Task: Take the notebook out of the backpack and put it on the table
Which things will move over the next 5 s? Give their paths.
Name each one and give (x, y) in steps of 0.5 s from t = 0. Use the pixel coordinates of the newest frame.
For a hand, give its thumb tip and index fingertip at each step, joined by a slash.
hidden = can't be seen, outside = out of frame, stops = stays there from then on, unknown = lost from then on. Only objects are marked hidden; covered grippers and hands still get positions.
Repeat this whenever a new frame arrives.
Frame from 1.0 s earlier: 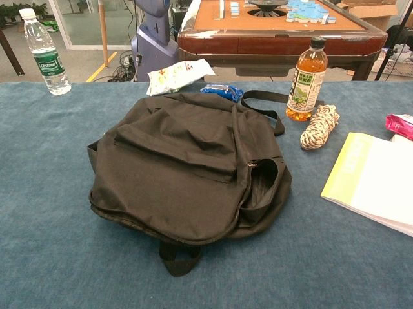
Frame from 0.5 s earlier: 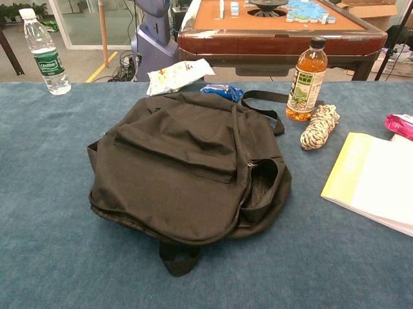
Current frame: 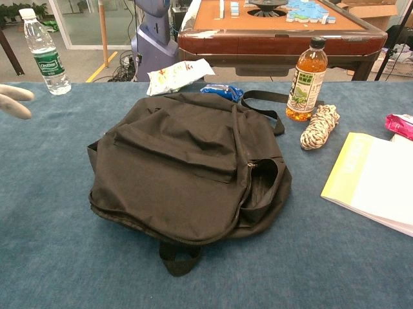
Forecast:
black backpack: (190, 169) (190, 169) (190, 169) (192, 169) (192, 168) (190, 159) (187, 143) (185, 140) (185, 144) (187, 144) (185, 140)
left robot hand: (0, 167)/(30, 117) (79, 174)/(123, 121) (106, 201)/(158, 149) (125, 200)/(163, 165) (146, 160)/(157, 142) (152, 106)/(150, 91) (141, 71)/(137, 61) (133, 71)/(130, 61) (135, 77)/(132, 66) (135, 78)/(131, 67) (128, 74)/(125, 66)
right robot hand: outside outside outside outside outside outside (388, 178)/(318, 105) (265, 198)/(215, 143) (254, 201)/(218, 155) (256, 198)/(225, 161) (237, 198)/(210, 158)

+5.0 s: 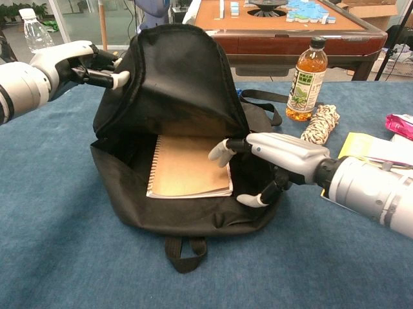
black backpack: (185, 140) (183, 140) (179, 138) (177, 138) (172, 134) (171, 133) (169, 129) (168, 133) (177, 151) (178, 159) (176, 160)
brown spiral notebook: (192, 160) (192, 160) (192, 160) (189, 159) (185, 155) (185, 147) (189, 140) (192, 125) (231, 75) (284, 71) (295, 104)
left robot hand: (128, 74)/(125, 66) (126, 75)/(122, 66) (117, 71)/(114, 64) (116, 75)/(111, 67) (109, 76)/(105, 68) (108, 75)/(103, 68) (103, 71)/(99, 65) (96, 75)/(97, 70) (90, 74)/(107, 77) (78, 82)/(96, 71) (58, 90)/(72, 66)
right robot hand: (237, 198)/(210, 158) (221, 202)/(194, 153) (210, 203)/(185, 154) (205, 207)/(183, 160) (199, 200)/(184, 165) (197, 166)/(187, 161) (198, 150)/(190, 144) (199, 122)/(190, 114) (257, 35)/(250, 33) (318, 2)/(311, 0) (322, 39)/(313, 31)

